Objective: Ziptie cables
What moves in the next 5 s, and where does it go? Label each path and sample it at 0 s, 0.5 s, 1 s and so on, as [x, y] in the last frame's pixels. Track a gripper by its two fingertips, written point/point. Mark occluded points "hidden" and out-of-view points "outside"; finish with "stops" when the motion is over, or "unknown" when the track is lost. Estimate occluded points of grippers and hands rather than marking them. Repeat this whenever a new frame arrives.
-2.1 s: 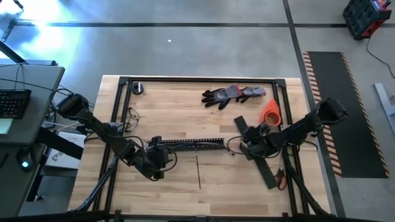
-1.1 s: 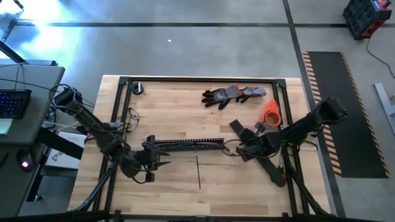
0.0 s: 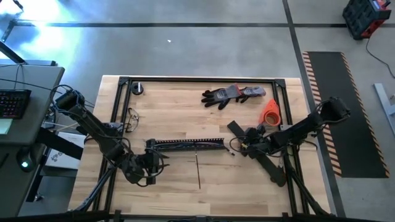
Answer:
flat black duct cover: [256, 153] [258, 139] [257, 133] [257, 133] [255, 134] [249, 138] [243, 142] [243, 142] [243, 142] [243, 141] [231, 142]
robot's left gripper: [169, 159]/[169, 164] [169, 159]/[169, 164] [169, 158]/[169, 164] [169, 159]/[169, 164] [169, 159]/[169, 164] [169, 159]/[170, 164] [170, 159]/[170, 164] [171, 156]/[172, 161] [175, 146]/[176, 151] [180, 132]/[182, 136] [180, 137]/[181, 142]
robot's right gripper: [241, 140]/[246, 134] [234, 142]/[238, 136] [234, 132]/[234, 131] [250, 138]/[259, 130] [251, 140]/[259, 133] [249, 140]/[254, 135] [243, 143]/[246, 139] [237, 143]/[241, 135] [233, 142]/[240, 130] [235, 139]/[239, 133] [233, 138]/[238, 133]

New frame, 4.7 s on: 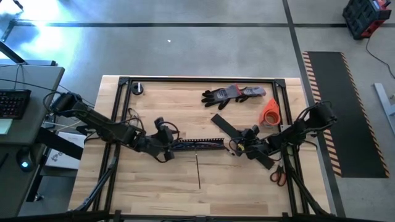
flat black duct cover: [243, 141] [223, 142] [202, 143] [186, 144] [186, 144] [185, 144] [186, 144] stops
robot's left gripper: [180, 132]/[182, 137] [179, 140]/[181, 145] [178, 141]/[179, 146] [164, 141]/[164, 141] [150, 142]/[150, 142] [148, 145]/[148, 145] stops
robot's right gripper: [234, 139]/[239, 133] [232, 135]/[237, 130] [222, 140]/[224, 132] [192, 150]/[191, 141] [174, 147]/[174, 139] [173, 147]/[174, 139] [175, 149]/[175, 142] [174, 149]/[174, 141] [175, 150]/[176, 142] stops

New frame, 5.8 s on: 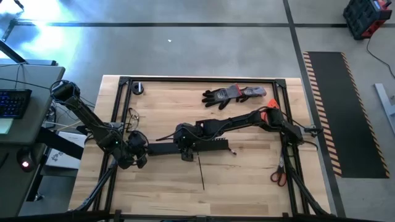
flat black duct cover: [189, 147] [186, 146] [186, 147] [186, 147] [187, 151] [188, 154] [189, 154] [191, 153] [193, 153] [196, 151] [197, 143]
black slotted cable duct: [188, 146] [187, 146] [187, 146] [187, 147] [188, 152] [189, 155] [190, 155] [191, 154] [193, 154] [196, 152] [197, 144]
grey cable bundle: [192, 147] [191, 146] [191, 147] [191, 147] [191, 152] [192, 156] [193, 156] [195, 155] [196, 155] [198, 153] [198, 145]
black zip tie: [201, 166] [199, 166] [199, 167] [199, 168] [198, 173] [198, 177] [200, 176] [202, 175] [206, 174] [212, 171] [211, 163]
robot's left gripper: [152, 150]/[152, 150] [153, 150]/[153, 150] [151, 149]/[151, 149] [151, 148]/[151, 148] [153, 150]/[153, 150] [164, 148]/[164, 148] [174, 156]/[174, 156] [176, 156]/[176, 156] [185, 155]/[185, 155] [190, 154]/[190, 154] [176, 134]/[176, 134]
robot's right gripper: [178, 152]/[178, 144] [174, 151]/[174, 143] [175, 153]/[175, 145] [175, 153]/[175, 145] [176, 151]/[176, 148] [175, 145]/[175, 145] [197, 149]/[197, 149] [207, 151]/[207, 151] [203, 149]/[203, 149] [213, 151]/[213, 151] [211, 142]/[211, 142]

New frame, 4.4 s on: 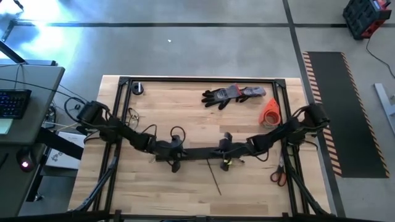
flat black duct cover: [195, 153] [197, 143] stops
black slotted cable duct: [195, 154] [197, 144] stops
grey cable bundle: [198, 155] [198, 145] stops
black zip tie: [212, 173] [211, 163] stops
robot's left gripper: [189, 157]/[189, 157] [179, 138]/[179, 138] [160, 119]/[160, 119] [153, 118]/[153, 118] [154, 124]/[154, 124] [153, 118]/[153, 118] stops
robot's right gripper: [212, 153]/[212, 153] [211, 143]/[211, 143] [226, 137]/[226, 137] [241, 135]/[241, 135] [242, 140]/[242, 140] [246, 134]/[246, 134] [249, 129]/[249, 129] stops

